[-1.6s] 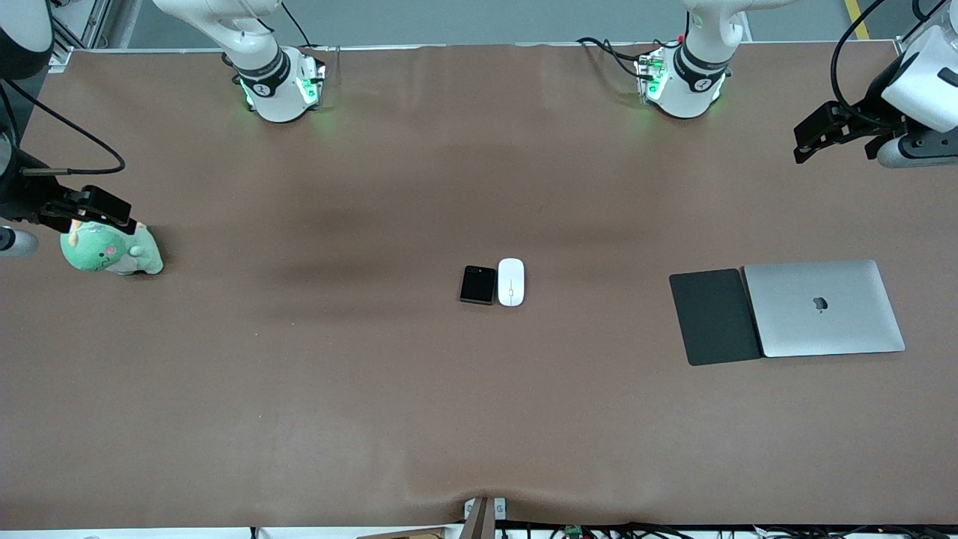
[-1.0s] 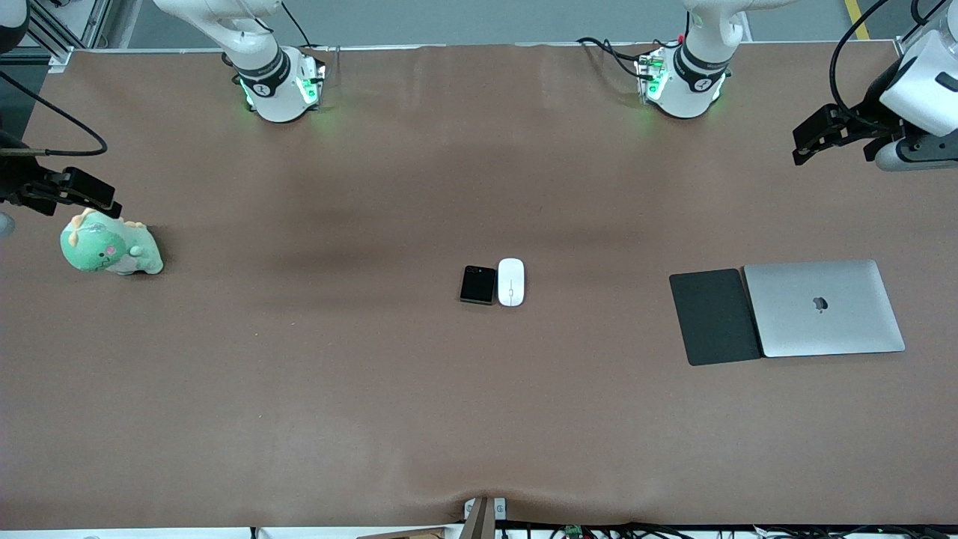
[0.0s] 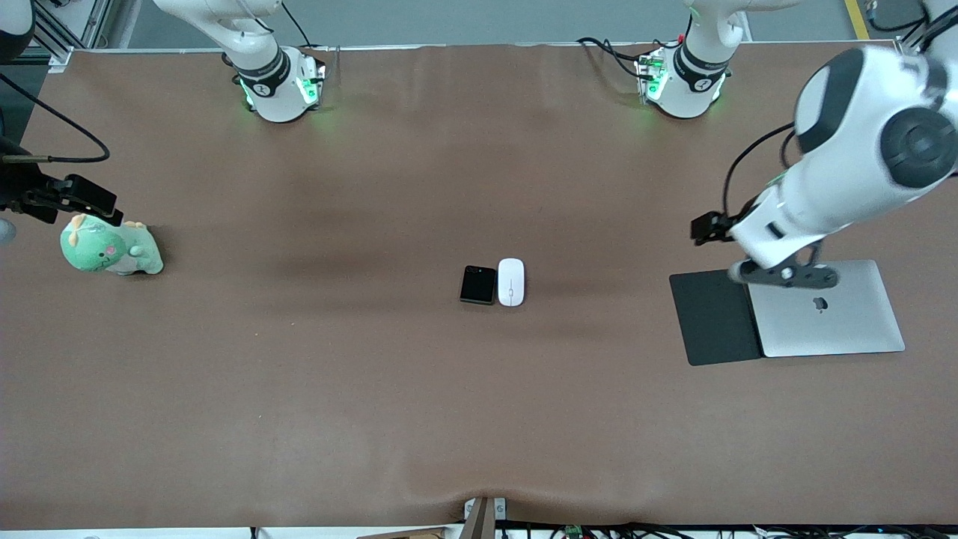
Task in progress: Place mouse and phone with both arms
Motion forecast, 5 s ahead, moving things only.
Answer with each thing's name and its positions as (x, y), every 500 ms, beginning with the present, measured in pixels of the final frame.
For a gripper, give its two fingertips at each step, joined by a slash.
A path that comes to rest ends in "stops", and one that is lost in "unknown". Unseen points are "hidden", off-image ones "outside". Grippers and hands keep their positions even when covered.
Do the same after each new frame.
robot's left gripper: (697, 241)/(750, 246) (617, 279)/(663, 286) (562, 286)/(605, 291) (513, 284)/(551, 285) (499, 281)/(532, 282) (495, 281)/(527, 281) (497, 281)/(527, 282) (498, 282)/(527, 283) (500, 282)/(526, 283) (501, 283)/(525, 284) (521, 300)/(546, 299)
robot's right gripper: (59, 219)/(119, 221) (60, 220)/(120, 222) (59, 220)/(119, 223) (60, 220)/(120, 223) (61, 221)/(120, 223) (61, 221)/(120, 223) (63, 223)/(123, 225) (80, 230)/(138, 230) (186, 276)/(235, 274) (294, 308)/(341, 309) (364, 326)/(407, 327)

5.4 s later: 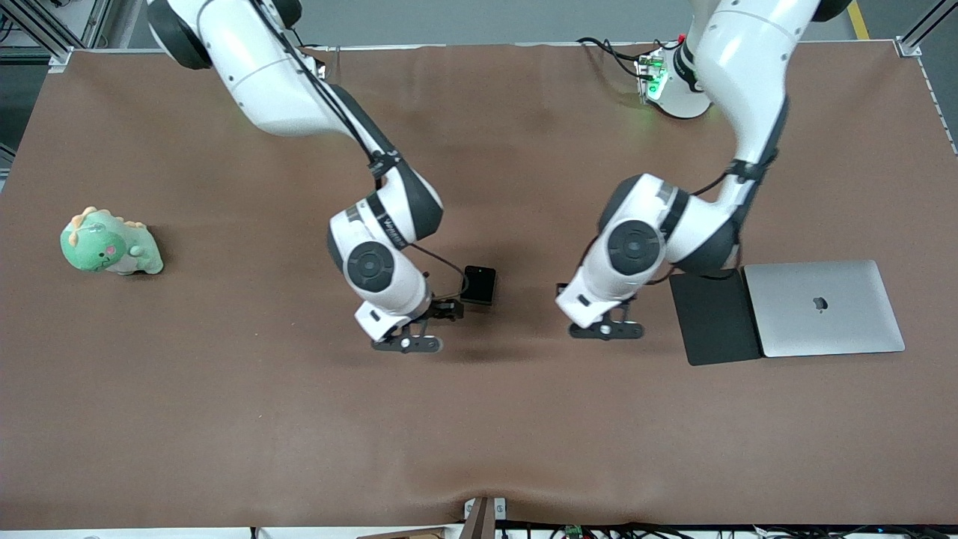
white computer mouse: hidden (666, 302) (716, 305) (714, 309) (713, 312) (713, 313) stops
small black phone: (477, 284) (477, 284) (477, 284) hidden hidden hidden hidden hidden hidden (207, 307) (195, 295)
robot's left gripper: (574, 302)/(603, 303) (652, 305)/(680, 305) (701, 308)/(729, 307) (709, 313)/(736, 311) (701, 314)/(726, 312) (701, 315)/(727, 313) (702, 315)/(727, 313) (704, 317)/(729, 315) stops
robot's right gripper: (414, 315)/(454, 316) (443, 305)/(482, 307) (453, 302)/(491, 305) (454, 301)/(492, 305) (461, 294)/(499, 298) (458, 294)/(496, 297) (448, 301)/(480, 305) (319, 331)/(355, 336) (222, 333)/(256, 334) (183, 320)/(215, 319) (177, 308)/(207, 307)

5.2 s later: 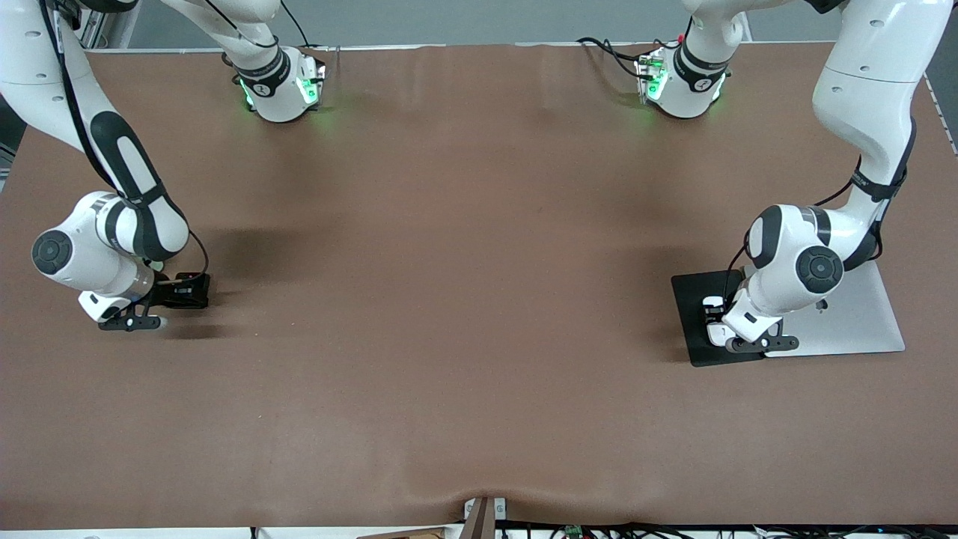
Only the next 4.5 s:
robot's left gripper: (705, 323)/(730, 322) (700, 326)/(739, 325) (715, 326)/(759, 325) (754, 324)/(807, 322) (796, 281)/(859, 277) (807, 232)/(874, 227) (790, 202)/(857, 200) (786, 174)/(852, 171) stops
robot's right gripper: (173, 303)/(203, 302) (161, 301)/(198, 299) (161, 298)/(203, 297) (143, 259)/(191, 261) (101, 202)/(155, 204) (65, 176)/(125, 176) (60, 177)/(121, 177) (70, 187)/(129, 187) (73, 199)/(131, 199) (68, 200)/(126, 200)

